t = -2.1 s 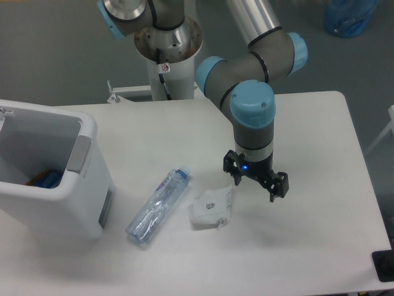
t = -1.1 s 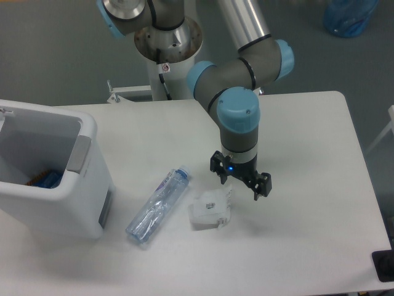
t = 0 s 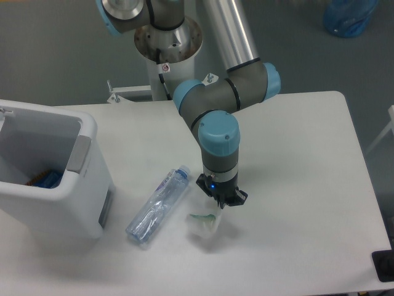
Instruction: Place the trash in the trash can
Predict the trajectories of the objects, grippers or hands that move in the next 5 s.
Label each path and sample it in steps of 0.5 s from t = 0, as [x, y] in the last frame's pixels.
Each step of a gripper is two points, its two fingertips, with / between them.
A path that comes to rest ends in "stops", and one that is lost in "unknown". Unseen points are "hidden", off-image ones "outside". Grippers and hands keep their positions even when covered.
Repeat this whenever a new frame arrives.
white plastic wrapper: [205, 221] [203, 230] [198, 233] [149, 203] [62, 163] [47, 168] [52, 179] stops
gripper: [224, 205]/[224, 205] [224, 221]/[224, 221] [212, 224]/[212, 224] [166, 195]/[166, 195] [64, 147]/[64, 147] [76, 144]/[35, 114] [108, 166]/[66, 138] [194, 220]/[158, 199] [181, 232]/[149, 214] [167, 243]/[135, 228] [156, 234]/[127, 219]

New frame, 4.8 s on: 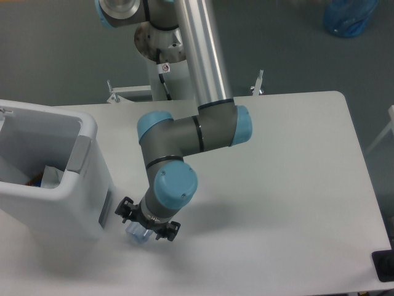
clear plastic bottle: [158, 206] [159, 205] [158, 205] [163, 212] [161, 214] [124, 188] [62, 170] [19, 159] [57, 162] [65, 164] [65, 164]
gripper: [158, 235]/[128, 220] [156, 240]/[126, 227] [142, 236]/[138, 235] [159, 248]/[156, 247] [165, 248]/[162, 246] [127, 208]/[122, 206] [44, 192]/[35, 186] outside [11, 162]/outside [80, 173]/[35, 134] [200, 207]/[155, 190]

